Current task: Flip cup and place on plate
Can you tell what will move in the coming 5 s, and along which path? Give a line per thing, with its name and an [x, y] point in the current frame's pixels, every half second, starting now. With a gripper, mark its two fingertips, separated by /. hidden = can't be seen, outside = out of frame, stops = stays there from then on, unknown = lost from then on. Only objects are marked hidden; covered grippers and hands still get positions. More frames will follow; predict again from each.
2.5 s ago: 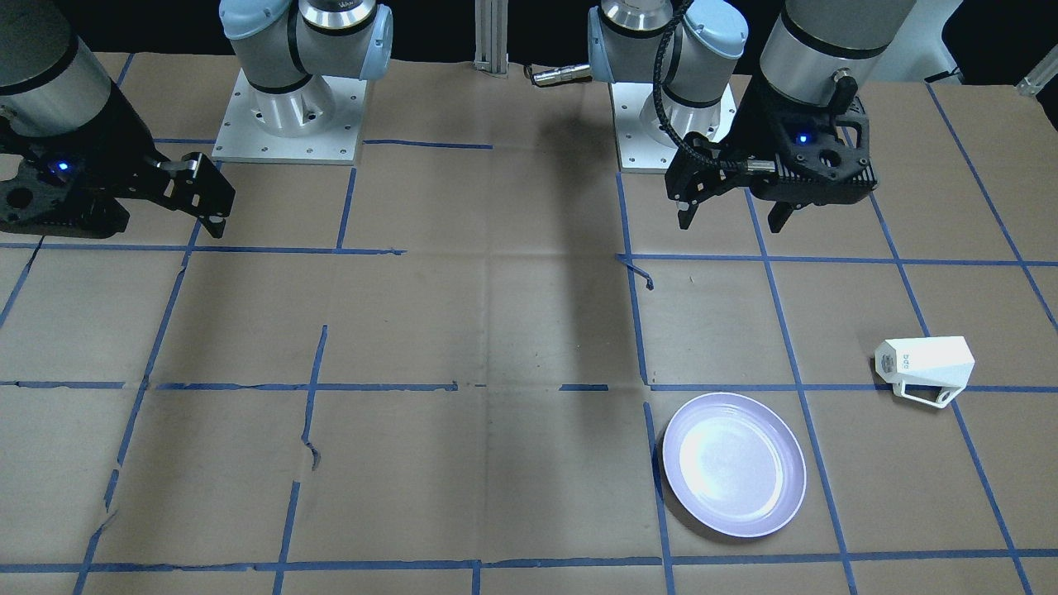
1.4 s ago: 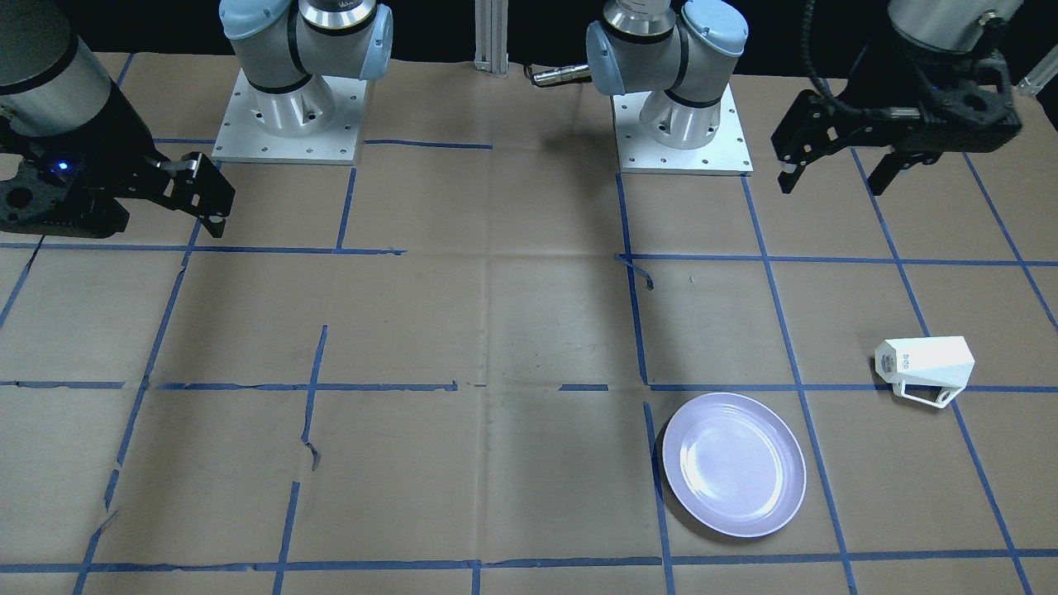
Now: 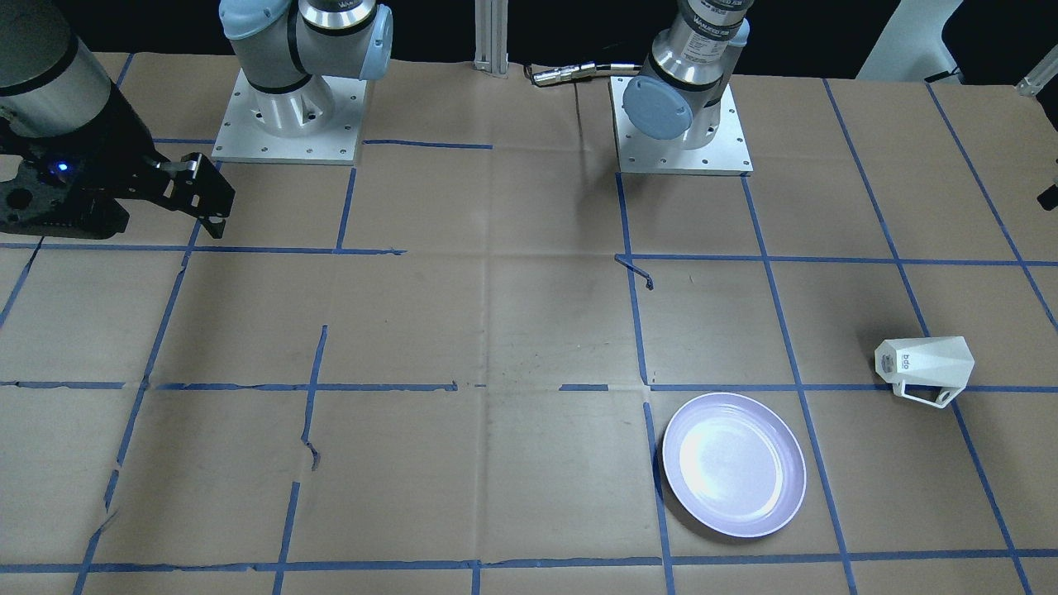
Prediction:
white faceted cup with handle: [924, 364] [924, 364] [924, 364] [924, 364] [924, 364] [924, 364] [923, 364] [923, 364] [927, 371] [925, 383] [853, 427]
robot's left gripper: outside/[1041, 210] outside/[1019, 271] [1039, 332]/[1006, 315] [1010, 344]/[993, 325] [967, 338]/[962, 315] [957, 345]/[953, 320] [945, 356]/[940, 332] [942, 351]/[939, 340] [960, 345]/[959, 343] [935, 359]/[934, 358] [844, 404]/[842, 403]

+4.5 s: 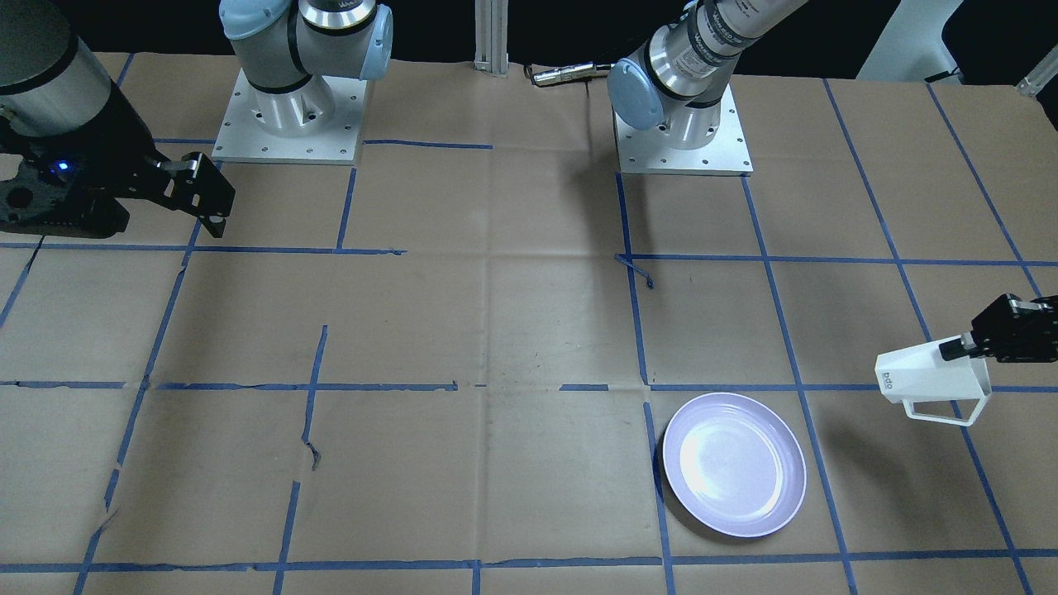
white faceted cup with handle: [932, 378] [860, 423] [787, 457] [767, 460] [756, 459] [746, 458] [746, 453] [746, 447] stops
robot's left gripper: [941, 357]/[940, 355] [854, 400]/[852, 399] [768, 431]/[765, 430] [727, 434]/[724, 433] [724, 431]/[721, 430] [726, 431]/[723, 430] [735, 434]/[713, 425] [766, 422]/[699, 400] [764, 357]/[690, 348] [757, 269]/[676, 259] [743, 224]/[665, 215]

